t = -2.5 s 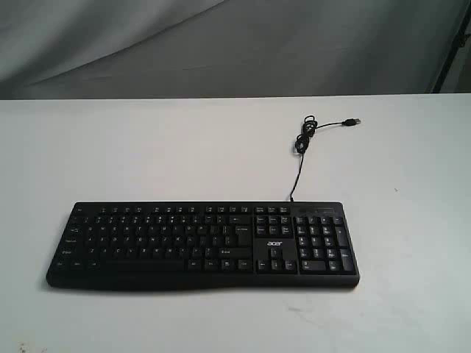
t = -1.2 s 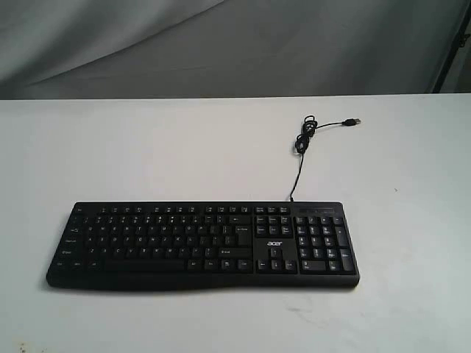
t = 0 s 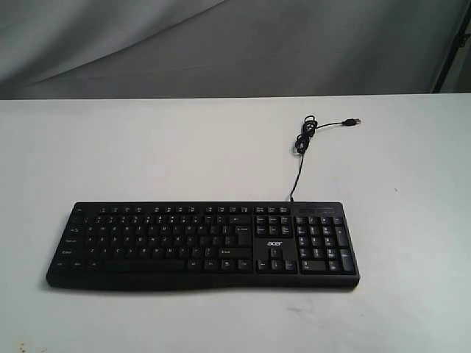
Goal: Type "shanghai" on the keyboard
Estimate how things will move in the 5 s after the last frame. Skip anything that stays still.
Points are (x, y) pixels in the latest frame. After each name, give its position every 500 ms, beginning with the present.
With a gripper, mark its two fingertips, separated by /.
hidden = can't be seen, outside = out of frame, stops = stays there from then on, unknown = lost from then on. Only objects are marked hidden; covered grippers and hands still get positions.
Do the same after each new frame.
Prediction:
robot's right gripper: outside outside (466, 40)/(466, 40) (273, 76)/(273, 76) (158, 187)/(158, 187) (95, 206)/(95, 206) (88, 224)/(88, 224) (89, 234)/(89, 234) (93, 235)/(93, 235) (95, 235)/(95, 235) (135, 226)/(135, 226)

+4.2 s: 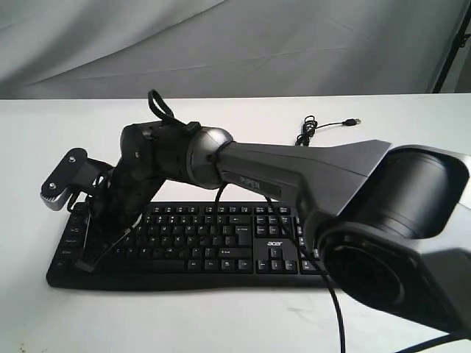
robot's right gripper: (96, 239)/(96, 239) (98, 212)/(98, 212) (140, 230)/(140, 230) (145, 233)/(145, 233) (145, 232)/(145, 232) (145, 236)/(145, 236) (146, 239)/(146, 239) (144, 233)/(144, 233) (78, 226)/(78, 226) (80, 233)/(80, 233) (81, 237)/(81, 237)

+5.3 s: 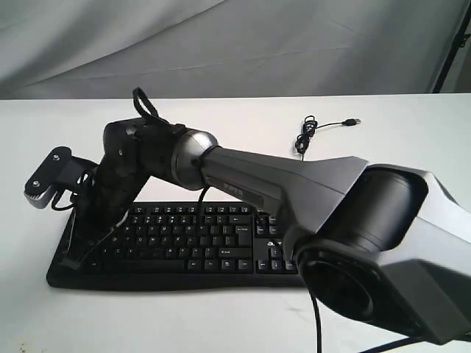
robot's right gripper: (82, 237)/(82, 237) (144, 236)/(144, 236) (142, 243)/(142, 243) (150, 247)/(150, 247) (151, 250)/(151, 250) (127, 221)/(127, 221) (131, 234)/(131, 234) (132, 239)/(132, 239) (133, 231)/(133, 231) (141, 238)/(141, 238) (145, 236)/(145, 236)

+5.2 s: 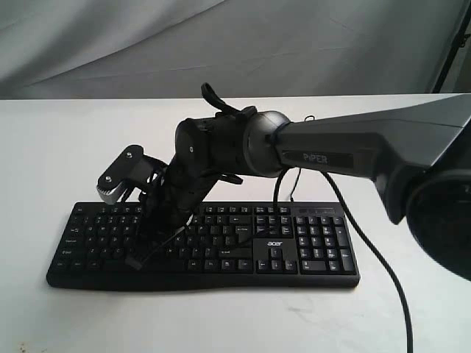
robot's right gripper: (146, 239)/(146, 239) (145, 235)/(145, 235) (84, 224)/(84, 224) (79, 227)/(79, 227) (79, 231)/(79, 231) (78, 237)/(78, 237) (84, 215)/(84, 215) (163, 217)/(163, 217) (171, 223)/(171, 223) (172, 228)/(172, 228) (172, 229)/(172, 229)

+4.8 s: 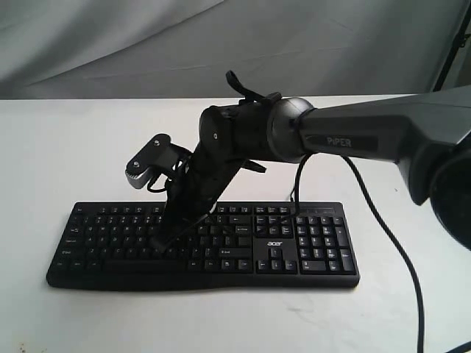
robot's right gripper: (172, 228)/(172, 228) (174, 233)/(174, 233) (173, 231)/(173, 231) (173, 231)/(173, 231) (176, 174)/(176, 174) (248, 77)/(248, 77) outside outside outside stops

